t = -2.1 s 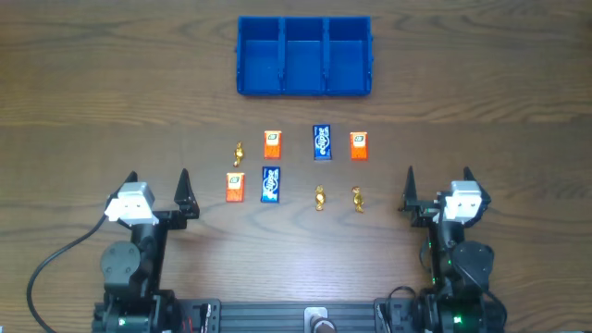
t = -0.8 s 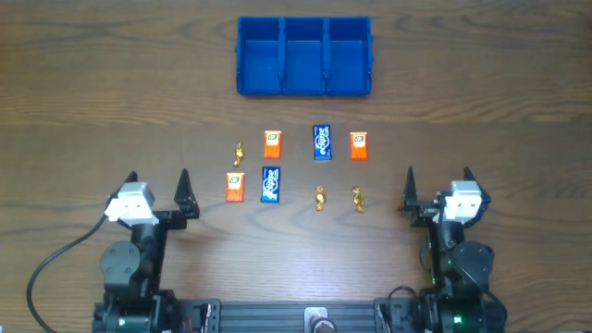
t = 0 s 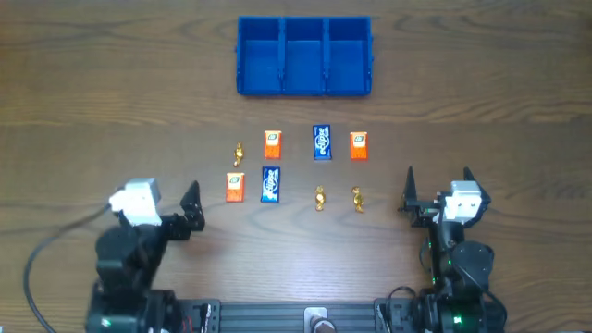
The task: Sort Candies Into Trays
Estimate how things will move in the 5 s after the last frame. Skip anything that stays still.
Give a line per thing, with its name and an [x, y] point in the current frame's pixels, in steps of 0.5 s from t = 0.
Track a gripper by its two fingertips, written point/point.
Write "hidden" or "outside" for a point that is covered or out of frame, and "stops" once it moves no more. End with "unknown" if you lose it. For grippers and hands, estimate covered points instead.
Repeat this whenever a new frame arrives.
orange Tic Tac box: [235, 187] [235, 187] [235, 187] [235, 187] [235, 187] [236, 186] [248, 119] [255, 64] [256, 55] [259, 56] [262, 61]
robot's left gripper: [156, 176]/[202, 179] [206, 161]/[249, 165] [219, 180]/[258, 179] [222, 183]/[256, 183] [231, 182]/[253, 182] [237, 180]/[250, 180] [245, 117]/[260, 115] [259, 47]/[275, 45] [258, 38]/[273, 37] [249, 41]/[287, 40] [276, 91]/[318, 96]

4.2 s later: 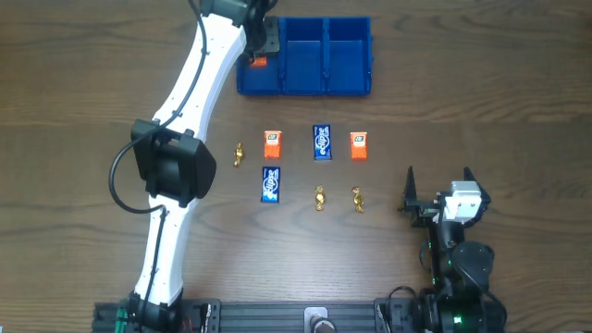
orange Tic Tac box: [258, 53] [260, 58] [262, 63] [265, 68] stops
orange Tic Tac box: [272, 144] hidden hidden hidden hidden hidden hidden hidden hidden [265, 69] [265, 69]
robot's left gripper: [257, 40]/[275, 40] [258, 49]/[299, 51] [267, 133]/[304, 136] [265, 143]/[300, 145] [269, 147]/[296, 147] [276, 146]/[289, 146] [272, 49]/[288, 48] [262, 48]/[276, 48] [262, 48]/[276, 48] [260, 46]/[295, 45] [364, 121]/[401, 126]

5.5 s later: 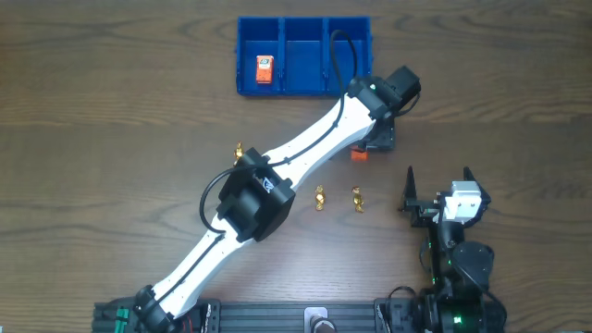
orange Tic Tac box: [359, 145] [359, 146] [360, 146] [349, 121] [266, 34] [261, 54] [261, 55] [262, 67] [263, 74] stops
robot's left gripper: [354, 137]/[386, 140] [356, 142]/[386, 144] [361, 142]/[379, 143] [360, 138]/[374, 139] [262, 20]/[279, 16] [264, 45]/[278, 45] [260, 43]/[274, 43] [251, 43]/[286, 43] outside [122, 88]/[182, 89] [135, 153]/[187, 158]

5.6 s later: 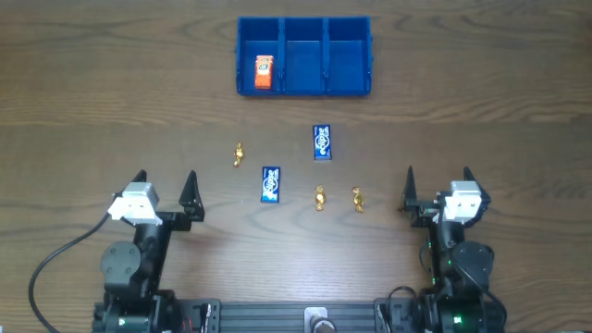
robot's right gripper: [412, 168]/[463, 167] [412, 168]/[463, 167] [415, 163]/[468, 162] [413, 159]/[464, 156] [374, 108]/[420, 104] [269, 144]/[313, 138] [250, 183]/[293, 181] [250, 190]/[291, 189] [256, 187]/[286, 187] [262, 186]/[284, 186] [266, 187]/[277, 187]

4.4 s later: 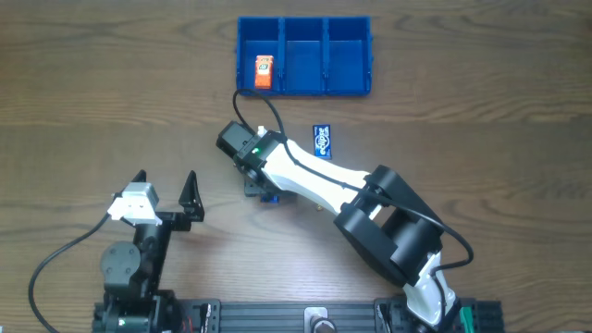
blue Eclipse gum pack: [270, 184] [271, 184] [276, 162] [299, 70] [306, 59] [307, 61] [307, 69] stops
robot's right gripper: [261, 186]/[286, 186] [265, 187]/[278, 187] [270, 176]/[282, 175] [288, 40]/[302, 40] [300, 44]/[313, 44] [301, 50]/[313, 50] [287, 59]/[328, 57] [299, 120]/[342, 114] [305, 139]/[343, 137] [307, 143]/[339, 142] [314, 142]/[331, 142]

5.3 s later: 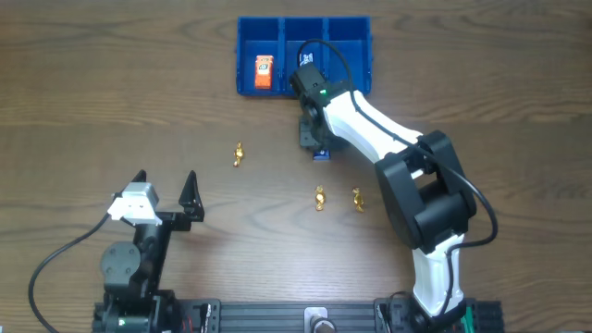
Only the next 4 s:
blue Eclipse gum pack: [321, 142] [321, 126] [303, 66] [303, 53] [304, 61] [307, 68] stops
robot's right gripper: [317, 143]/[328, 143] [314, 122]/[327, 122] [290, 36]/[303, 37] [298, 42]/[311, 43] [300, 48]/[313, 48] [287, 49]/[324, 50] [223, 94]/[263, 88] [229, 148]/[260, 144] [229, 154]/[257, 153]

